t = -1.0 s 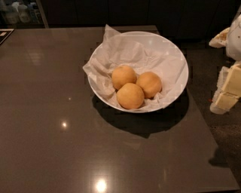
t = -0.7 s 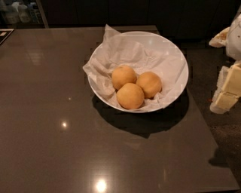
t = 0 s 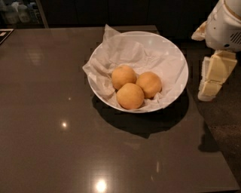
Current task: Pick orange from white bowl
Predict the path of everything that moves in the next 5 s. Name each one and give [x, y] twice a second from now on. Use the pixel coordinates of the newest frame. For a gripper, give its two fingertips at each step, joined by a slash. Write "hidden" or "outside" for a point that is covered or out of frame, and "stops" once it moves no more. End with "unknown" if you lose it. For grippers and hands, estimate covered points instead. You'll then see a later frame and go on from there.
robot gripper: [204, 98]/[193, 37] [199, 96]/[188, 36] [189, 94]/[177, 38] [178, 93]/[164, 42] [168, 93]/[155, 46] [164, 92]/[151, 52] [161, 91]/[150, 57] [160, 92]/[149, 61] [157, 95]/[148, 66] [156, 98]/[148, 71] [155, 99]/[148, 74]

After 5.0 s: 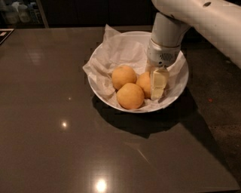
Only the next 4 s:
orange: [149, 85] [149, 85] [149, 85] [149, 84] [149, 80] [148, 75] [154, 73] [160, 71] [161, 69]
robot gripper: [155, 99]/[148, 74] [154, 97]/[148, 75] [154, 96]/[148, 76] [154, 96]/[148, 75] [154, 92]/[148, 71] [153, 88]/[148, 65] [159, 87]/[152, 61] [166, 87]/[156, 56] [168, 87]/[156, 54]

